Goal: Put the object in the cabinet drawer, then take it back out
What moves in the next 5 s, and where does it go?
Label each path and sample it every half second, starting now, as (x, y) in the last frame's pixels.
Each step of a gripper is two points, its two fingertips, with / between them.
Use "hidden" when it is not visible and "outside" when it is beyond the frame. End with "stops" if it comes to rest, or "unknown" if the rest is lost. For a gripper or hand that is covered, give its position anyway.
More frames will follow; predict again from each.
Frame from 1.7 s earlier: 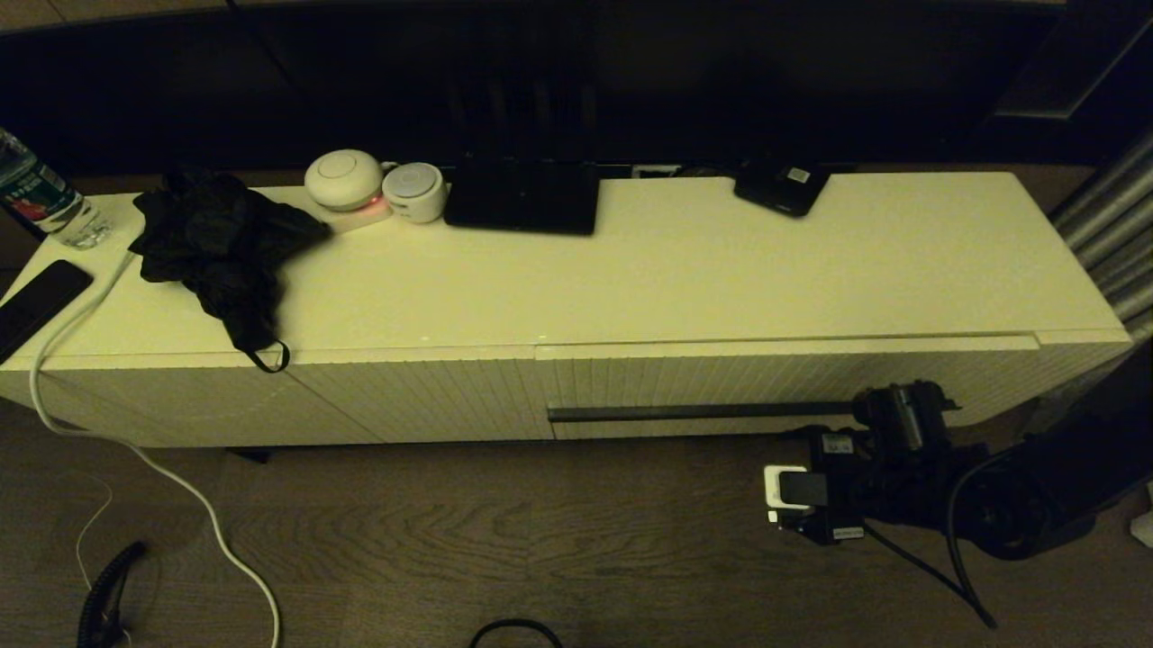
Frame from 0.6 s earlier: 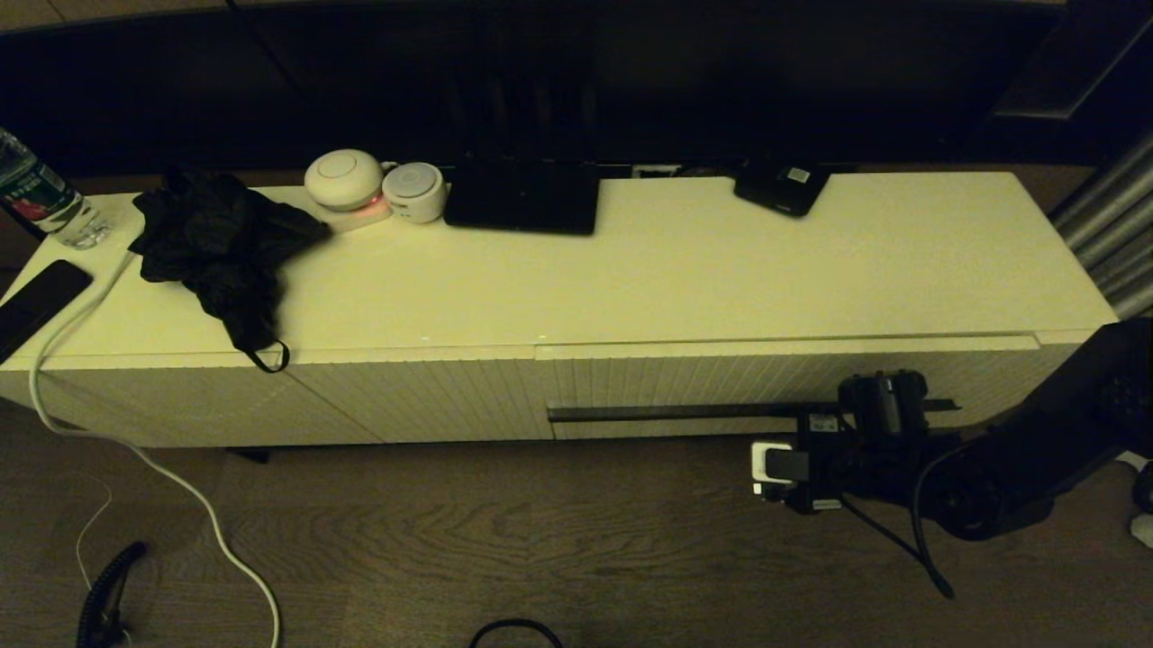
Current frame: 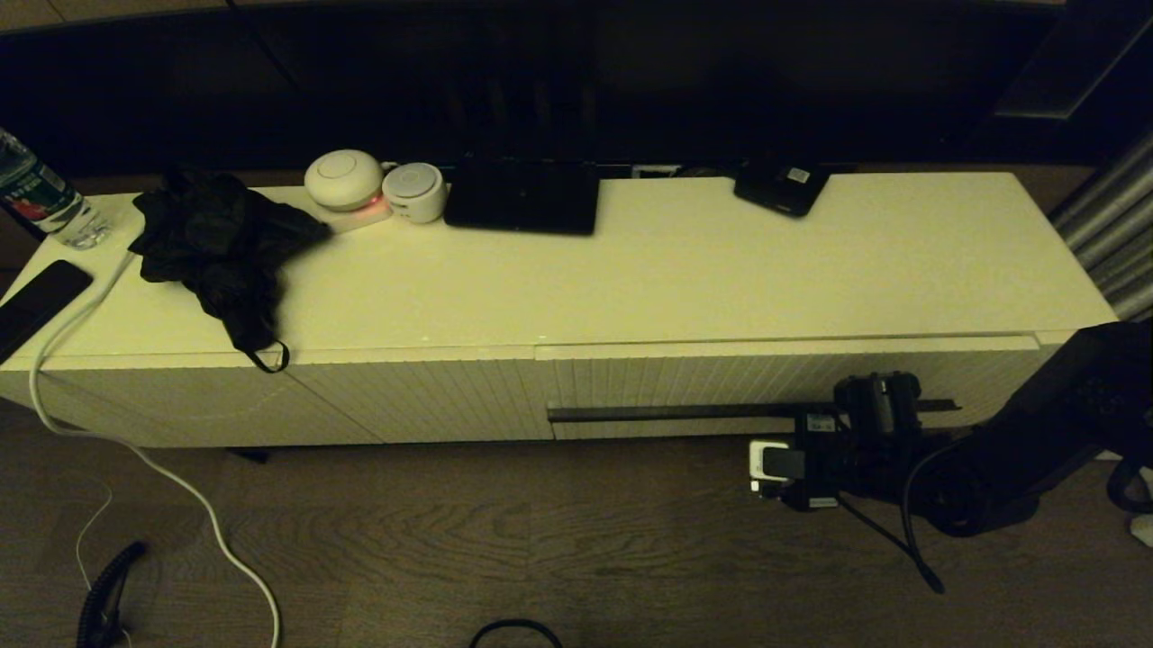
white drawer: (789, 378) (789, 378) (789, 378) (789, 378) (789, 378) (789, 378) (789, 378) (790, 387) (795, 409) stops
clear plastic water bottle: hidden hidden hidden hidden hidden hidden hidden (782, 340) (787, 362) (789, 384) (790, 385)
robot's right gripper: (766, 487)/(768, 413) (761, 474)/(765, 401) (775, 491)/(779, 414) (780, 496)/(783, 416) (771, 483)/(775, 409) (764, 470)/(771, 399) (766, 479)/(772, 408) (776, 524)/(777, 447) (793, 585)/(785, 497) (824, 614)/(812, 514) (892, 576)/(890, 522)

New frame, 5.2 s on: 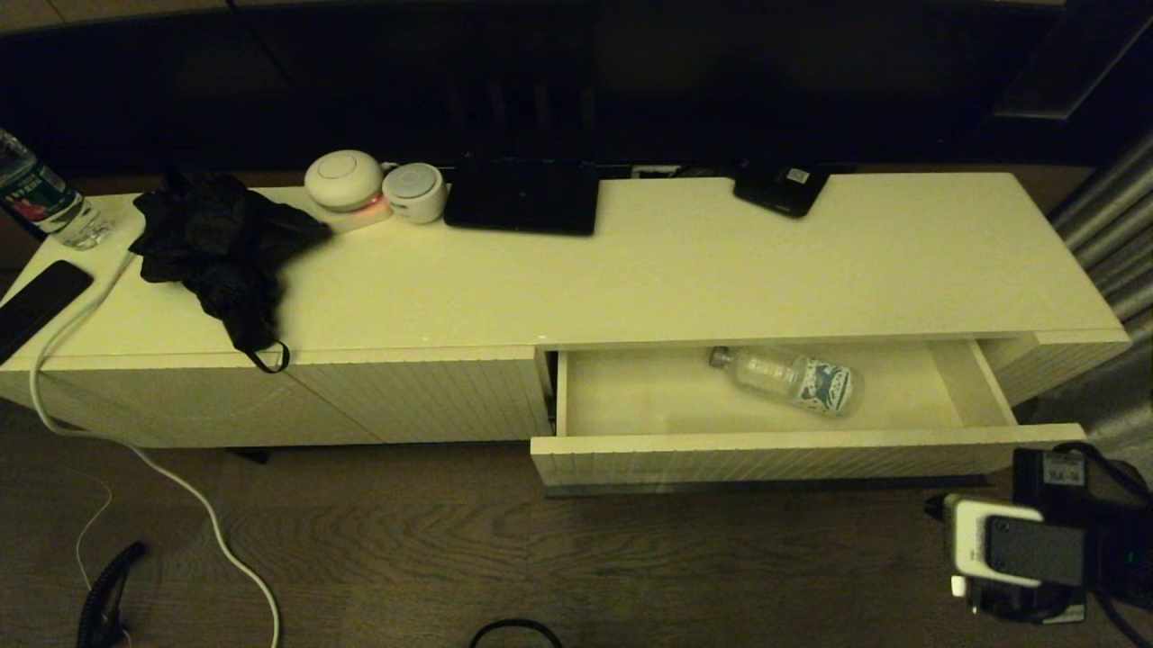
white drawer: (795, 410) (795, 410) (795, 410) (795, 410) (797, 416) (804, 437) (809, 462) stops
clear plastic water bottle: (791, 378) (789, 380) (788, 386) (788, 386) (791, 386) (798, 404) (795, 461) (795, 475) stops
robot's right gripper: (928, 508)/(928, 504) (927, 439)/(928, 437) (843, 414)/(843, 412) (807, 401)/(807, 399) (811, 430)/(811, 428) (839, 497)/(839, 494) (848, 541)/(848, 539) (850, 556)/(850, 553) (850, 556)/(849, 554) (865, 465)/(866, 462) (866, 480)/(866, 477)

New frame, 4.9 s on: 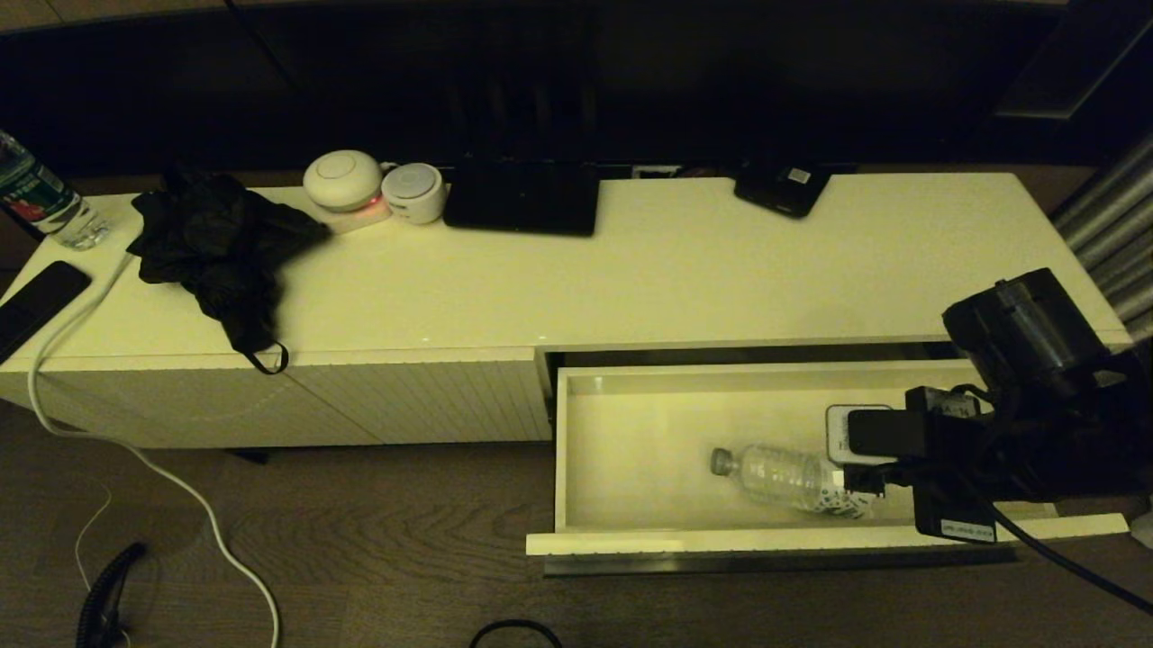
robot's right gripper: (870, 474)/(870, 472) (832, 491)/(832, 489) (834, 483)/(834, 481) (845, 480)/(845, 478) (855, 508)/(847, 460) (869, 525)/(853, 447) (874, 540)/(851, 454) (855, 528)/(834, 444) (851, 529)/(829, 443) (841, 516)/(821, 431) (832, 509)/(813, 426)

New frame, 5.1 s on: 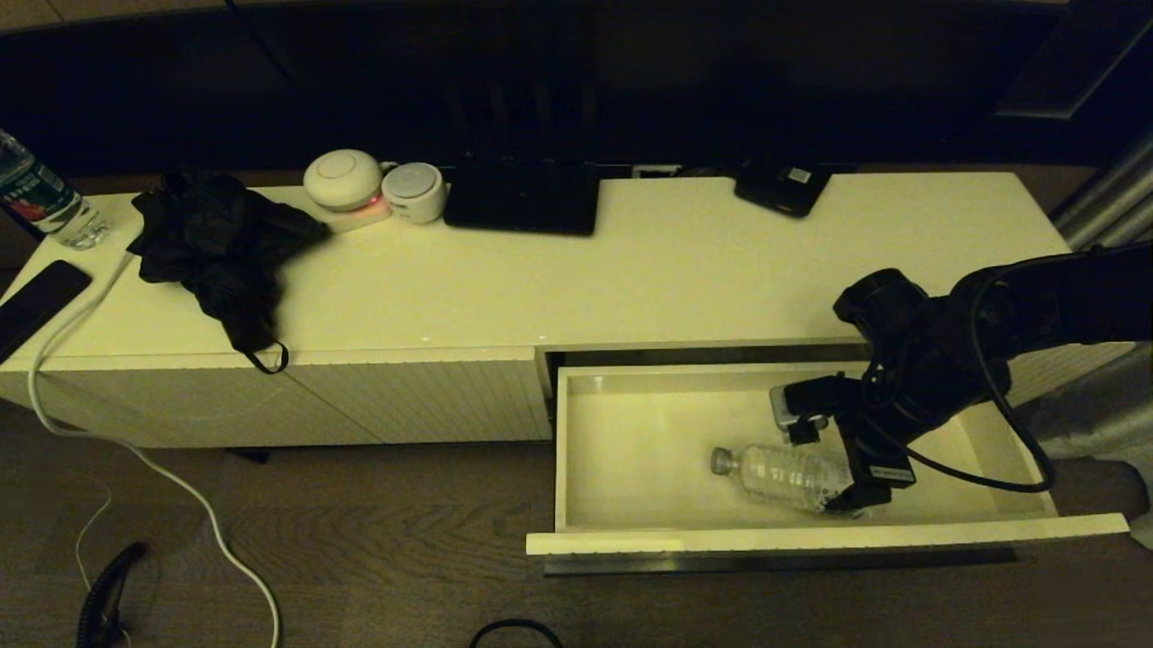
clear plastic water bottle: (795, 479) (795, 479) (795, 479) (795, 479) (795, 482) (805, 475) (816, 466) (863, 416) (948, 263) (980, 173) (969, 162)
robot's right gripper: (830, 509)/(812, 426) (826, 513)/(807, 431) (823, 516)/(805, 434) (821, 519)/(802, 438) (816, 500)/(807, 462) (821, 500)/(811, 461) (839, 488)/(832, 445) (878, 449)/(881, 400) (939, 297)/(980, 258) (955, 204)/(1017, 195) (926, 188)/(984, 195)

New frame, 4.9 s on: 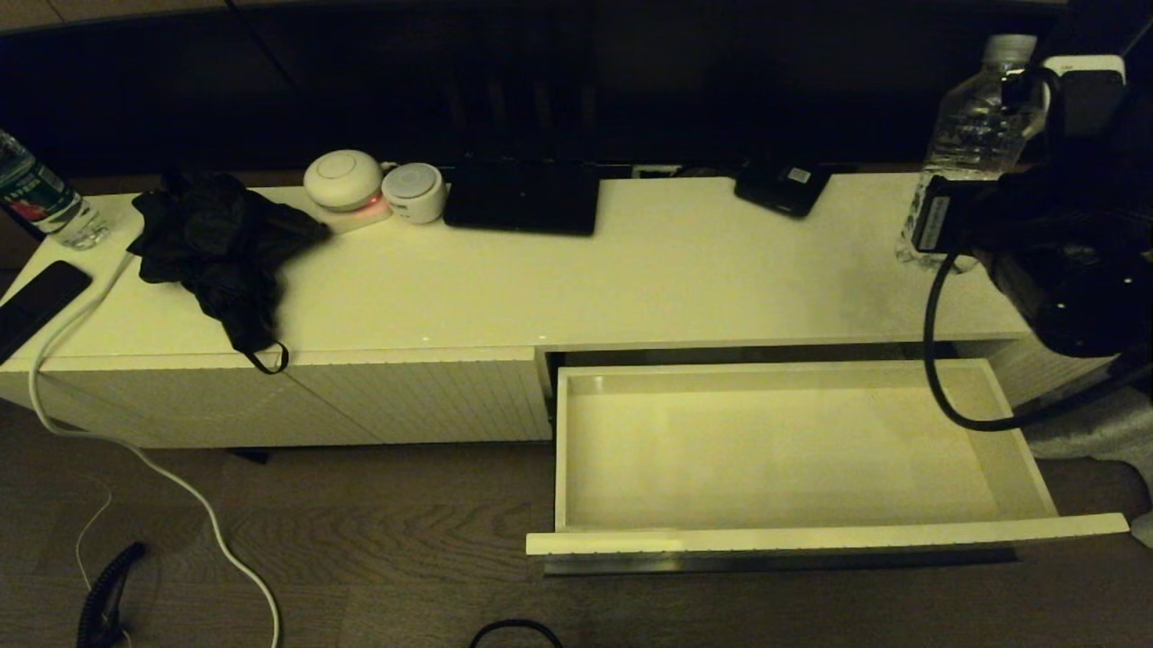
clear plastic water bottle: (973, 158) (958, 172) (931, 198) (913, 212) (907, 217) (910, 219) stops
robot's right gripper: (930, 187)/(990, 189) (905, 191)/(956, 205) (874, 224)/(918, 238) (868, 223)/(912, 236) (866, 222)/(924, 242) (851, 206)/(934, 234) (888, 179)/(994, 212) (977, 115)/(1129, 147) (1050, 187)/outside (983, 434)/(985, 431) outside

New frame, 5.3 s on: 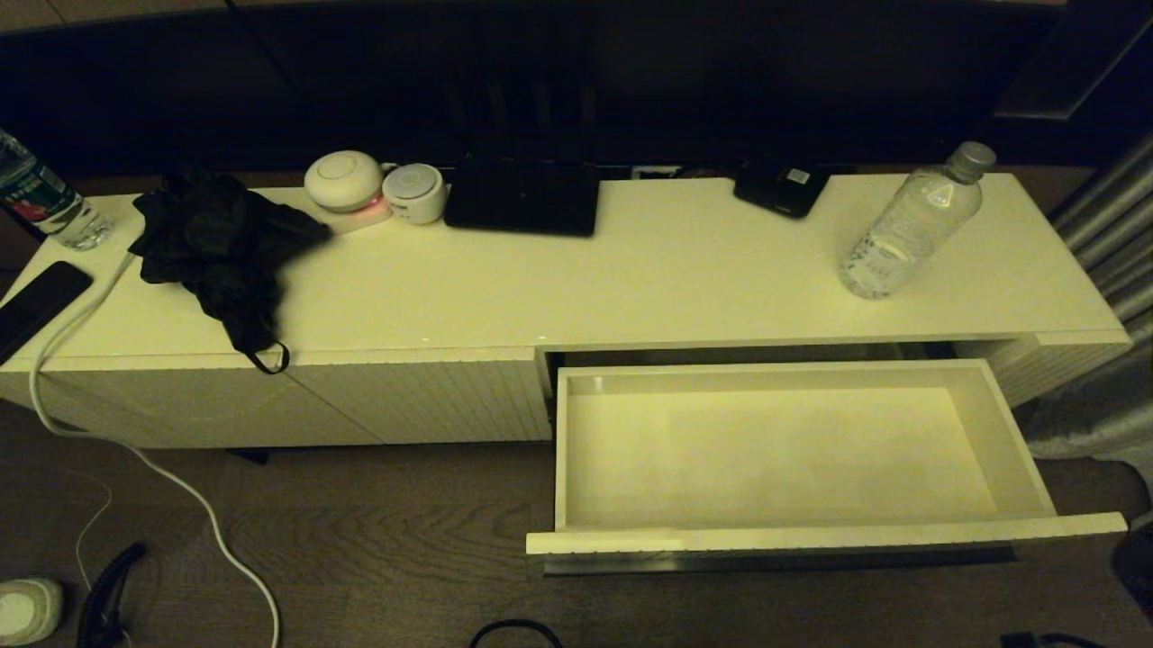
white drawer: (813, 468) (813, 468) (813, 468) (812, 465) (808, 449) (800, 426) (794, 409) (792, 393) (790, 383) stops
robot's right gripper: outside outside outside (854, 595)/(855, 593) (814, 539)/(815, 537) (783, 491)/(785, 489) (763, 451)/(764, 450) (739, 416)/(741, 416) (737, 386)/(739, 385) (745, 369)/(747, 369) (762, 381)/(763, 380)

